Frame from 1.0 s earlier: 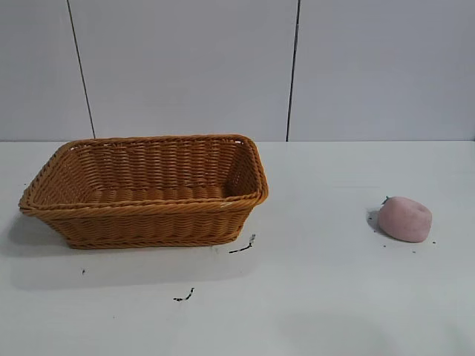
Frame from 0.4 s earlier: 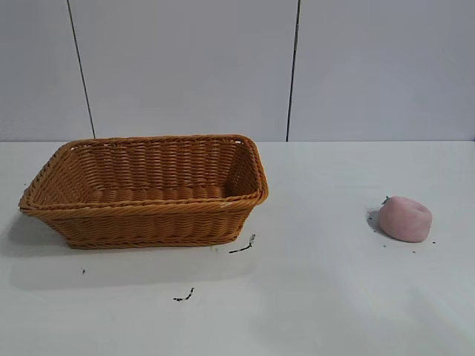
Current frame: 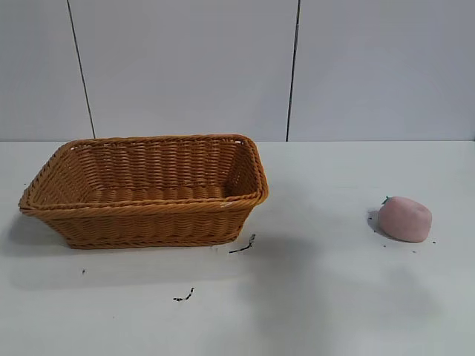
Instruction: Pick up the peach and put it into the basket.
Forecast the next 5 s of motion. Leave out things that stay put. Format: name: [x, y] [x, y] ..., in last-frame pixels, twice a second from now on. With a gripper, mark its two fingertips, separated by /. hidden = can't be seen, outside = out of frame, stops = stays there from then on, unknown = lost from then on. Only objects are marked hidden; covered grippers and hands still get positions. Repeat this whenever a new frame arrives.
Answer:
pink peach: [405, 219] [405, 219] [405, 219] [405, 219] [406, 217] [411, 172] [380, 68] [199, 57] [156, 160] [168, 197] [157, 199]
black gripper: outside [426, 122]/[474, 124] [377, 193]/[445, 193] [371, 213]/[437, 213] [390, 227]/[427, 219] [405, 181]/[428, 165] [371, 76]/[404, 58] [194, 65]/[222, 46] [154, 169]/[171, 152] [134, 183]/[192, 163] [179, 102]/[244, 91]

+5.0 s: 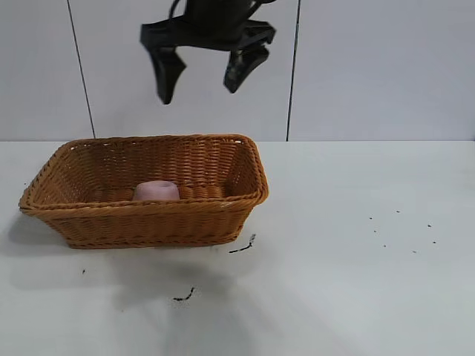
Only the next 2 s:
black gripper: [166, 104]/[232, 92] [327, 84]/[388, 81] [381, 59]/[447, 63] outside outside

